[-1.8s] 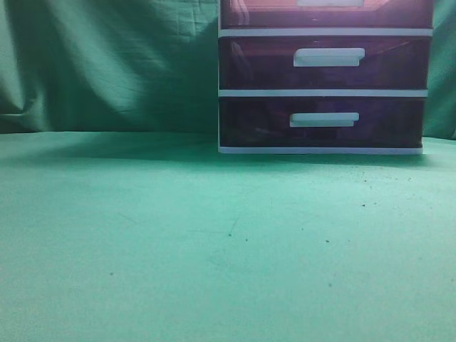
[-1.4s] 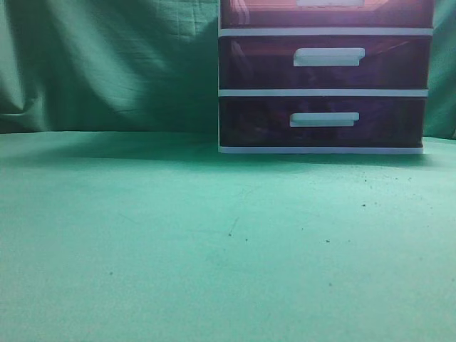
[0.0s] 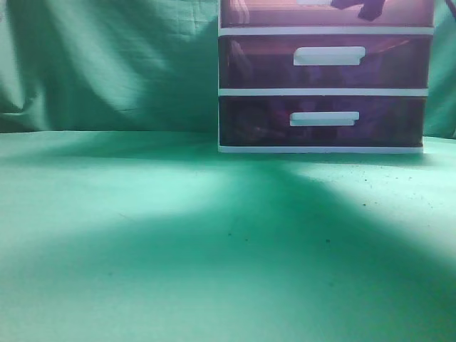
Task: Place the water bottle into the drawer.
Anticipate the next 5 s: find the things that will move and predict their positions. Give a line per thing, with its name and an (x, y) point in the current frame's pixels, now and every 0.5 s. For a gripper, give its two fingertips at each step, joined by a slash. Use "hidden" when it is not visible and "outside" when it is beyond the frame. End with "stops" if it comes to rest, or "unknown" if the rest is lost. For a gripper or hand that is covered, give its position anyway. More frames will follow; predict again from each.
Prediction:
translucent purple drawer: (326, 7) (326, 7) (332, 5) (336, 3) (332, 3) stops
black gripper: (333, 5)/(365, 19) (332, 1)/(368, 26) (380, 4)/(401, 16) (426, 2)/(439, 6) (415, 1)/(428, 6) (410, 1)/(424, 7) (415, 4)/(430, 9) stops

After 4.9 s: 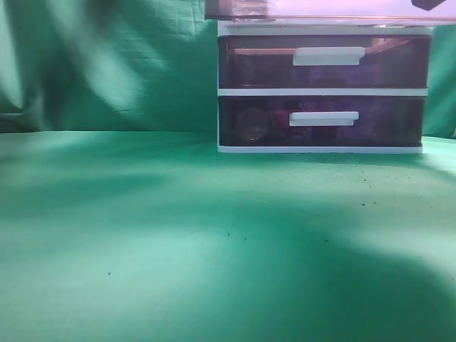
clear water bottle: (249, 2) (249, 2) (249, 2) (258, 2) (284, 2) (301, 3) (319, 4) (315, 5) (313, 11) (314, 13) (317, 13)
black gripper: (412, 4)/(428, 10) (411, 4)/(427, 11) (410, 4)/(426, 10) (409, 4)/(425, 10) (407, 4)/(423, 11) outside outside outside (350, 4)/(368, 12) (328, 1)/(373, 28) (336, 0)/(381, 29)

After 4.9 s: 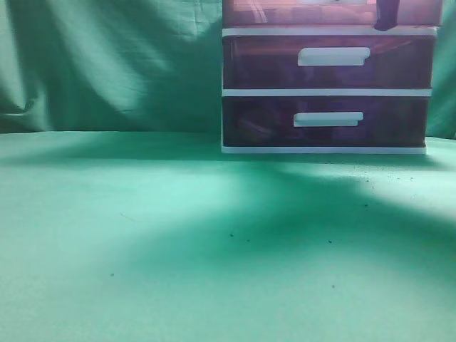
black gripper: (336, 0)/(383, 29) (333, 2)/(371, 26) (330, 4)/(359, 23) (333, 7)/(375, 10) (359, 5)/(381, 1) outside outside outside outside outside outside

